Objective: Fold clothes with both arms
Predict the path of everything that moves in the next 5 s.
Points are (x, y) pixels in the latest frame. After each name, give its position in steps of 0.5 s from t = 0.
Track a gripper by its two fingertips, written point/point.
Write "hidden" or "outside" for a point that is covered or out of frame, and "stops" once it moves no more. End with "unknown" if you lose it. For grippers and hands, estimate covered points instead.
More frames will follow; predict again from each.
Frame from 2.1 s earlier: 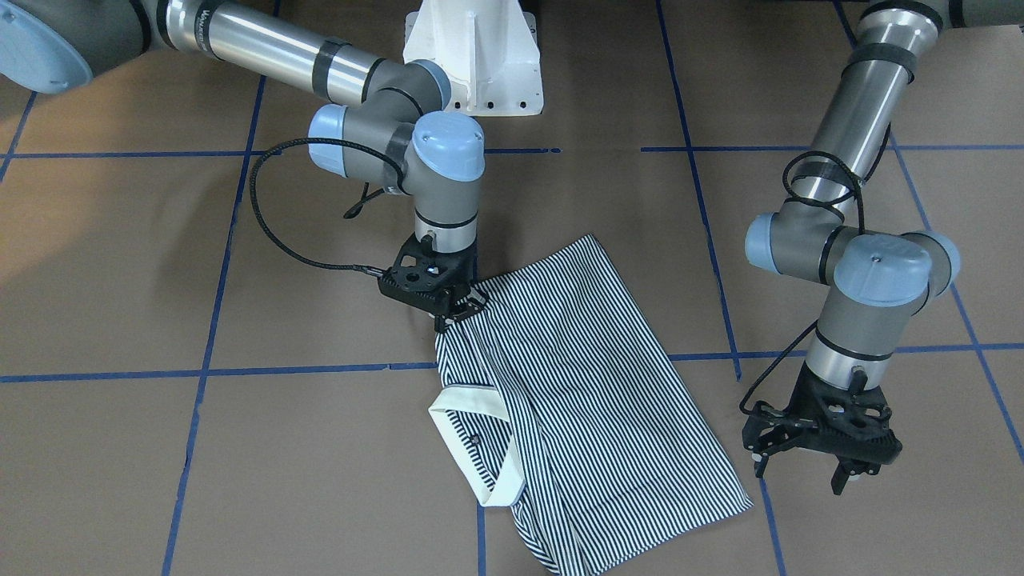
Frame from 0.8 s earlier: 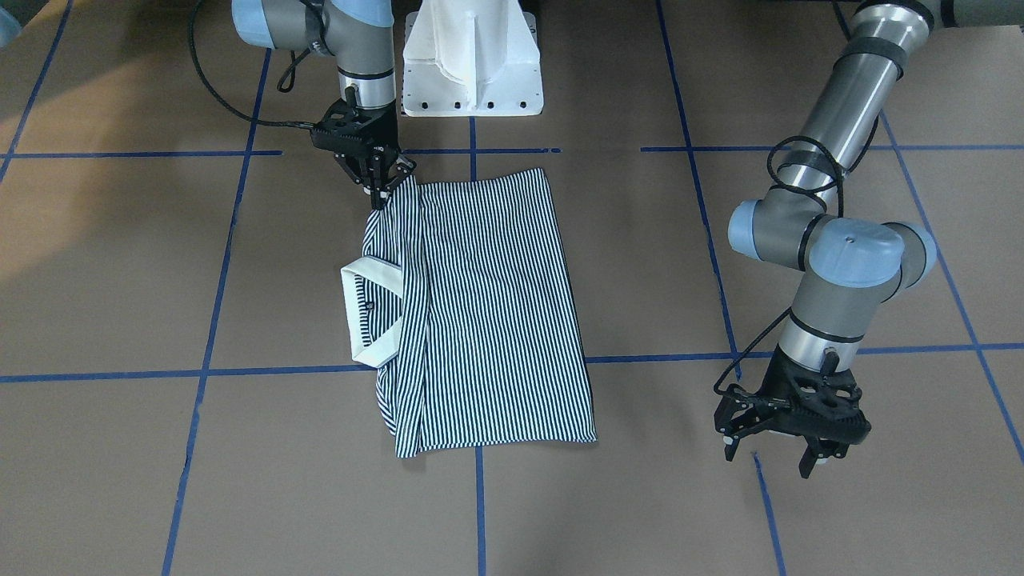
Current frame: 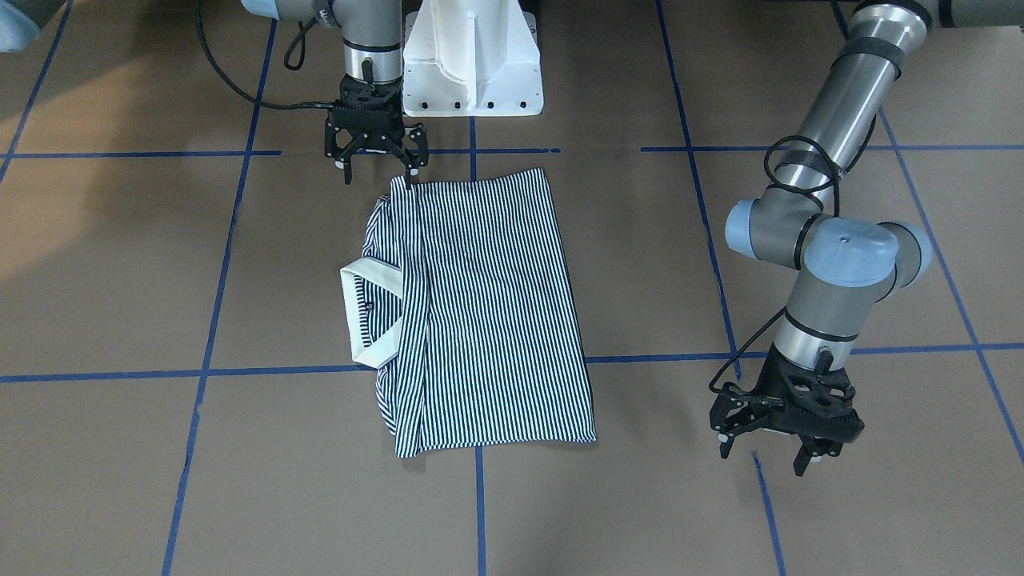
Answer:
robot's left gripper: (794, 471)/(726, 455) (792, 470)/(724, 454) (792, 469)/(724, 453) (792, 469)/(724, 453) (792, 469)/(725, 452) (792, 469)/(724, 452) (792, 469)/(724, 452) (790, 468)/(723, 452) (788, 467)/(721, 451) (786, 466)/(719, 450) (775, 461)/(710, 445)
robot's right gripper: (407, 189)/(353, 184) (416, 172)/(375, 175) (417, 169)/(391, 174) (417, 172)/(400, 177) (414, 176)/(400, 180) (404, 184)/(403, 184) (407, 186)/(407, 186) (415, 185)/(412, 187) (412, 187)/(412, 188) (415, 188)/(406, 191) (414, 188)/(403, 191)

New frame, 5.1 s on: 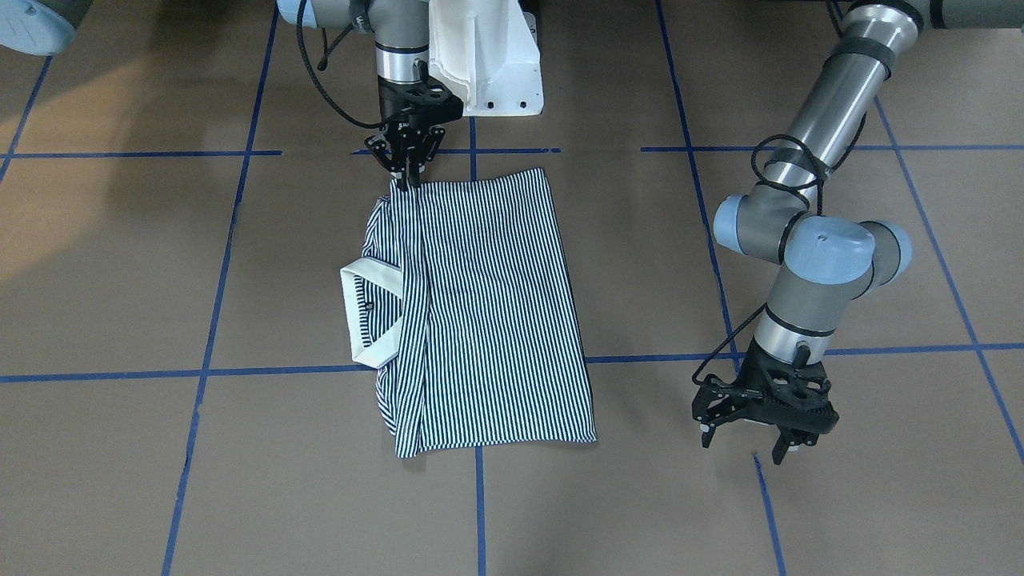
robot's right gripper: (415, 187)/(404, 191) (417, 186)/(404, 190) (413, 188)/(402, 192) (391, 200)/(391, 200) (345, 199)/(345, 199) (350, 188)/(337, 189) (356, 199)/(329, 201) (387, 233)/(344, 237) (400, 244)/(346, 247) (392, 242)/(338, 244) (384, 242)/(331, 244)

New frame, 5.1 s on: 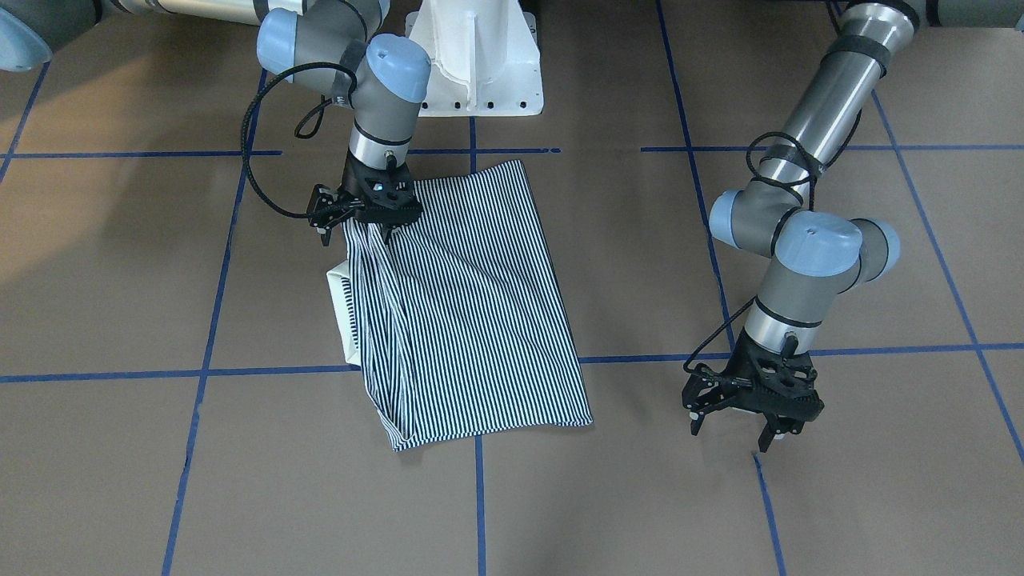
robot's left gripper: (758, 447)/(696, 432) (757, 447)/(695, 431) (756, 447)/(694, 431) (753, 446)/(691, 430) (754, 446)/(691, 429) (754, 445)/(692, 429) (755, 445)/(692, 428) (755, 444)/(693, 428) (753, 444)/(691, 427) (723, 415)/(664, 398) (639, 308)/(589, 291)
robot's right gripper: (382, 242)/(328, 244) (356, 251)/(301, 253) (308, 265)/(250, 267) (354, 267)/(293, 270) (423, 287)/(363, 289) (411, 300)/(354, 301) (397, 304)/(340, 304) (376, 313)/(318, 314) (313, 338)/(251, 341) (311, 299)/(243, 306) (320, 240)/(253, 243)

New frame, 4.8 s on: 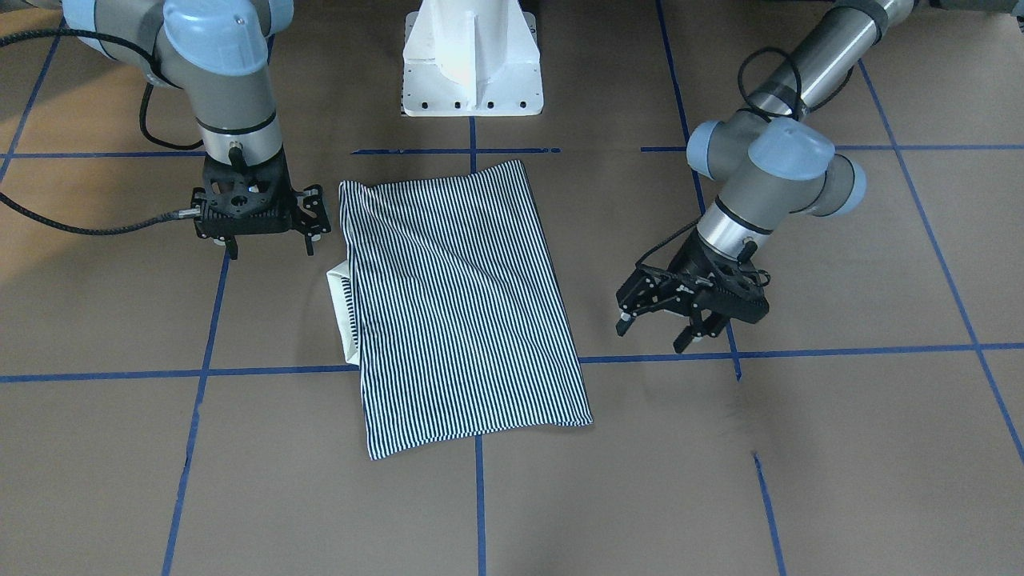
robot's left gripper: (675, 353)/(622, 336) (584, 239)/(534, 225) (540, 187)/(506, 185) (537, 178)/(516, 182) (530, 170)/(509, 173) stops
robot's right gripper: (310, 253)/(241, 257) (328, 230)/(269, 235) (335, 226)/(282, 226) stops

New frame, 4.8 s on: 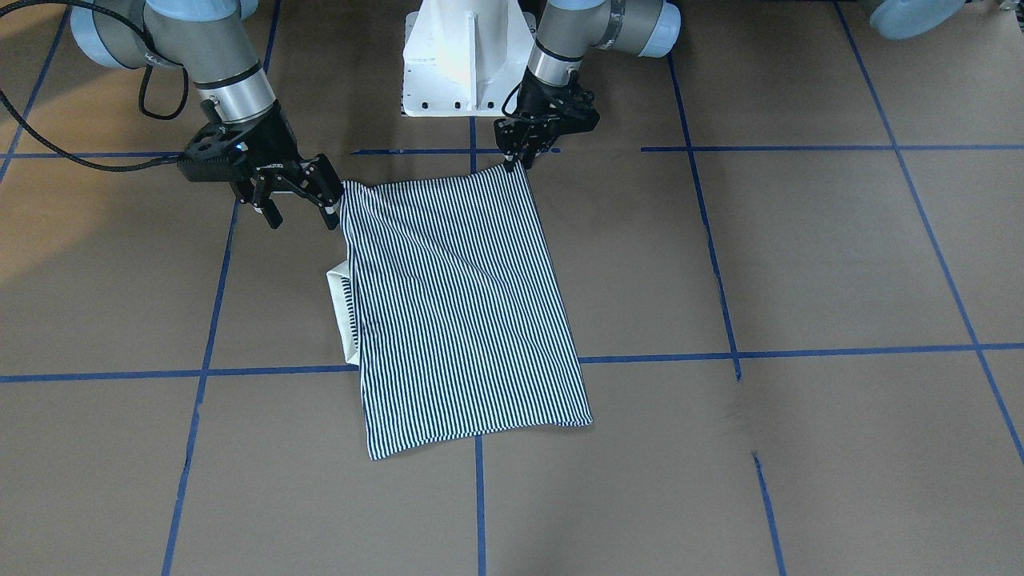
striped shirt with white collar: (458, 310) (458, 310) (458, 310) (458, 310) (458, 310) (458, 310) (458, 310) (458, 310) (458, 309) (456, 276) (454, 219)
robot's left gripper: (523, 168)/(507, 171) (520, 171)/(511, 172) (515, 171)/(514, 171) (513, 170)/(513, 170) (508, 168)/(508, 168) (508, 169)/(508, 169) (508, 169)/(508, 169) (508, 168)/(507, 168) (504, 160)/(503, 160) (505, 158)/(504, 158) (521, 102)/(520, 102)
robot's right gripper: (334, 228)/(282, 227) (334, 228)/(282, 227) (348, 223)/(296, 223) (395, 204)/(350, 193) (387, 209)/(355, 193) (384, 213)/(353, 197) (384, 212)/(359, 198) (379, 210)/(368, 202) (385, 207)/(382, 205) (392, 198)/(389, 197) (398, 115)/(395, 114)

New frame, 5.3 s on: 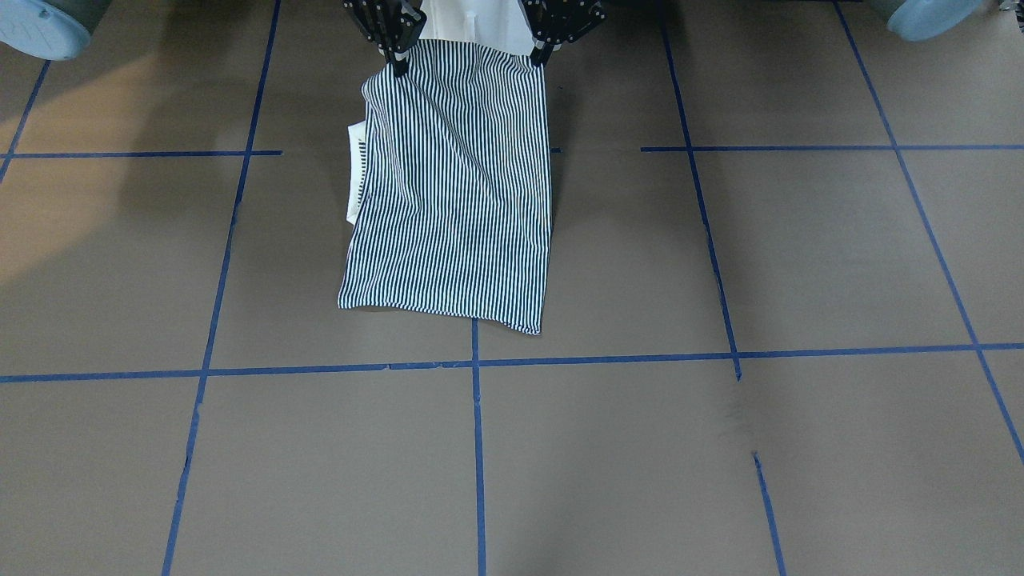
striped shirt with white collar: (453, 190) (452, 210) (447, 246) (445, 255) (443, 261) (441, 265) (441, 266) (440, 267) (438, 276) (435, 286) (424, 305)
robot's left gripper: (536, 68)/(536, 68) (538, 127)/(537, 127) (544, 211)/(544, 211) (542, 283)/(541, 283) (534, 317)/(534, 317) (545, 321)/(536, 321) (597, 324)/(544, 319) (610, 322)/(551, 315) stops
robot's right gripper: (402, 77)/(399, 76) (402, 110)/(399, 108) (394, 181)/(391, 180) (390, 260)/(388, 258) (392, 298)/(389, 297) (389, 307)/(380, 302) (406, 291)/(363, 277) (439, 264)/(383, 252) (442, 281)/(387, 270) (404, 334)/(349, 319) (365, 380)/(303, 364)

